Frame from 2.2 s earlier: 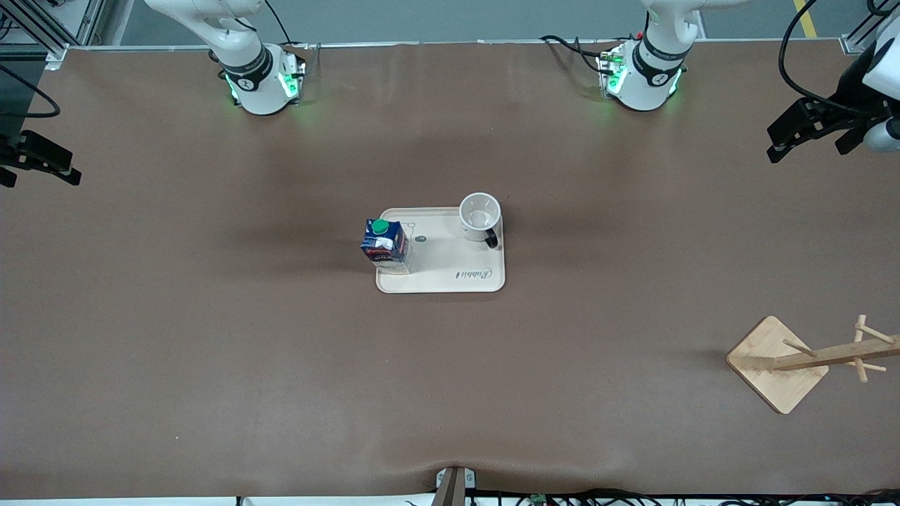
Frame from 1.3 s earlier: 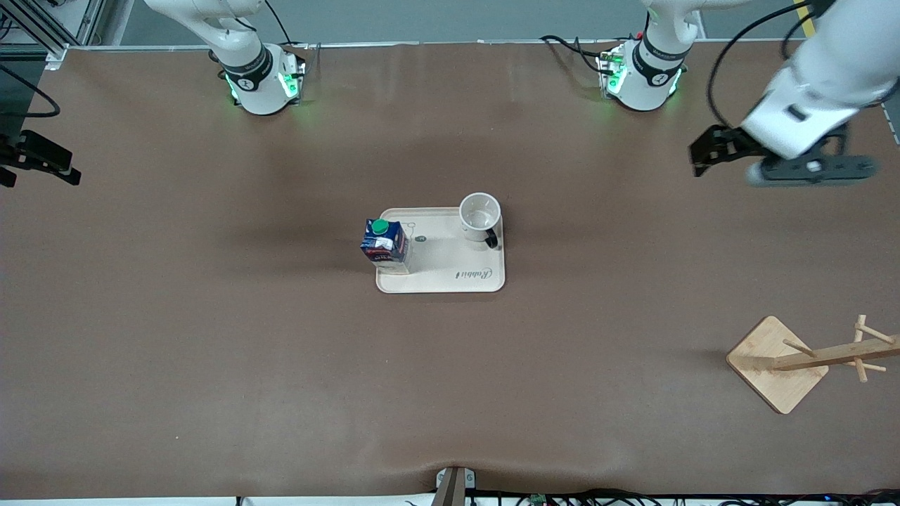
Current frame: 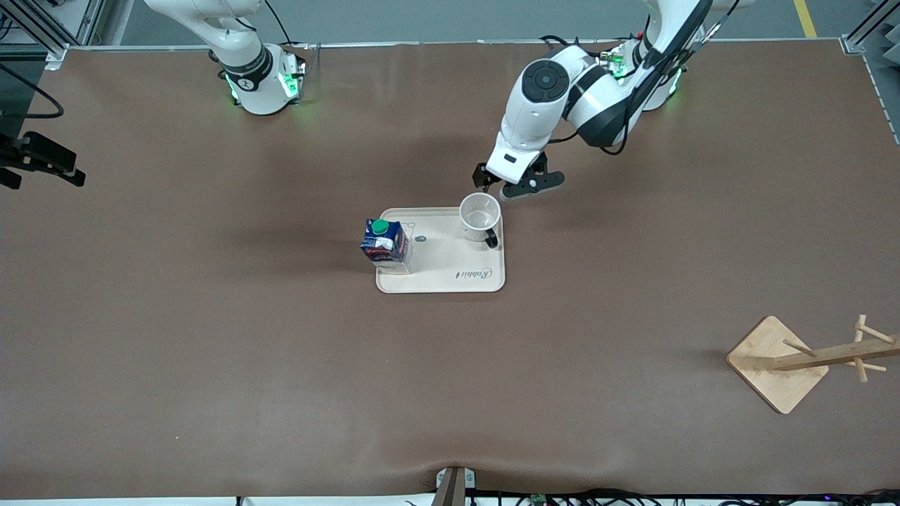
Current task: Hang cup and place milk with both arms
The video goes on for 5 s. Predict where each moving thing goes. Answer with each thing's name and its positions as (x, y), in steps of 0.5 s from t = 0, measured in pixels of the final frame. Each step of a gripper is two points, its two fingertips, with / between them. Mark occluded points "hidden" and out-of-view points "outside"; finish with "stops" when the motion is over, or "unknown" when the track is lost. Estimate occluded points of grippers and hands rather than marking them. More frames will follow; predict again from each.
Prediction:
white smiley mug: (481, 218) (481, 218) (479, 216) (484, 235) (529, 264) (587, 281) (638, 290) (672, 291) (706, 292) (750, 279) (793, 267)
blue milk carton: (385, 245) (385, 245) (385, 245) (387, 245) (387, 245) (387, 245) (386, 245) (370, 245) (351, 244) (265, 236) (184, 230)
robot's left gripper: (484, 188)/(520, 179) (483, 204)/(511, 195) (490, 206)/(494, 204) (488, 223)/(490, 222) (543, 253)/(545, 253) (618, 275)/(620, 275) (661, 282)/(663, 282) (691, 287)/(693, 286) (731, 288)/(734, 288) (792, 284)/(796, 285) (820, 271)/(824, 272)
robot's right gripper: (23, 185)/(82, 182) (55, 202)/(109, 198) (111, 226)/(161, 216) (185, 246)/(236, 234) (314, 228)/(362, 227) (356, 230)/(400, 227) (362, 230)/(404, 229) (372, 234)/(402, 232) (326, 230)/(357, 232) (207, 228)/(235, 229) (143, 214)/(170, 216)

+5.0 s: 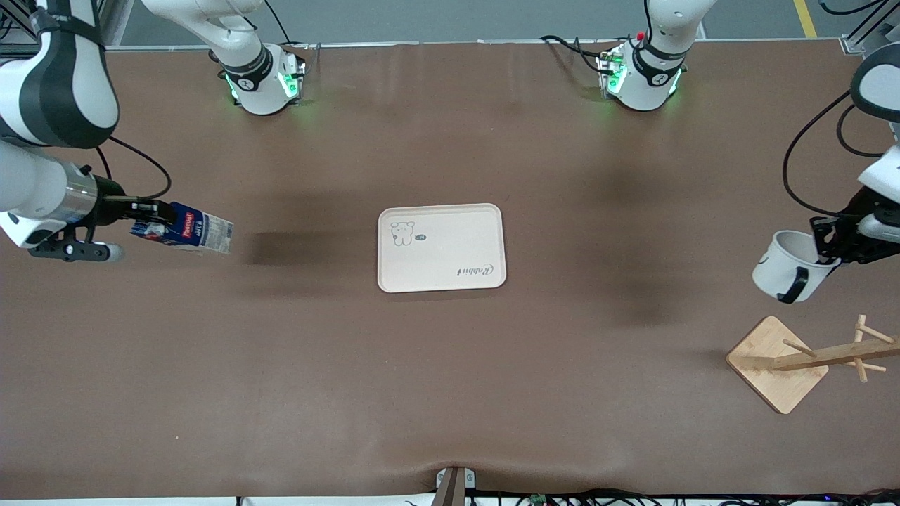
white smiley mug: (792, 267) (814, 269) (834, 287) (839, 302) (840, 322) (839, 336) (839, 340) stops
robot's left gripper: (818, 272)/(821, 273) (836, 272)/(839, 273) (852, 289)/(854, 290) (857, 306)/(859, 306) (856, 312)/(858, 312) (839, 316)/(868, 323) (792, 311)/(835, 311) (747, 285)/(792, 282) (742, 258)/(792, 254) (737, 242)/(791, 237) (749, 203)/(807, 200)
robot's right gripper: (146, 215)/(172, 217) (139, 225)/(164, 225) (149, 230)/(173, 232) (139, 229)/(179, 231) (104, 228)/(149, 231) (59, 217)/(116, 216) (64, 171)/(120, 173) (62, 170)/(116, 173) (42, 166)/(98, 169) stops

